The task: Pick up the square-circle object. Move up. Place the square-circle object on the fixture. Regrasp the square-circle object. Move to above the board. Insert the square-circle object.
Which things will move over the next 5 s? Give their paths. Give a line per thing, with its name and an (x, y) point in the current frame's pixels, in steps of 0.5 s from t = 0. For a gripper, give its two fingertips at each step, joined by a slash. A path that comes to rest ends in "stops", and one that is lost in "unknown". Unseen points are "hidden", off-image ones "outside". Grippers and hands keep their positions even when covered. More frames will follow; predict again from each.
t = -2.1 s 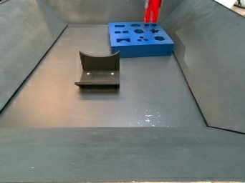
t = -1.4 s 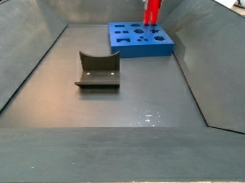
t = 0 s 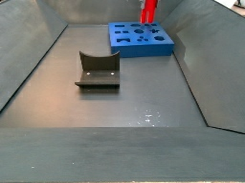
red square-circle peg: (149, 11) (150, 12) (152, 12) (154, 13) (153, 14) (151, 15) (149, 17) (148, 21) stops
blue board with shaped holes: (140, 39) (140, 39) (140, 39) (140, 39) (140, 41) (140, 43) (139, 44) (139, 44) (139, 43) stops
gripper: (145, 8)/(153, 7) (146, 10)/(154, 9) (148, 10)/(156, 9) (149, 10)/(157, 10) (150, 12)/(158, 12) (147, 14)/(155, 13) (145, 16)/(153, 15) (144, 21)/(151, 19) (144, 21)/(152, 19) (142, 21)/(150, 19) (142, 21)/(149, 19)

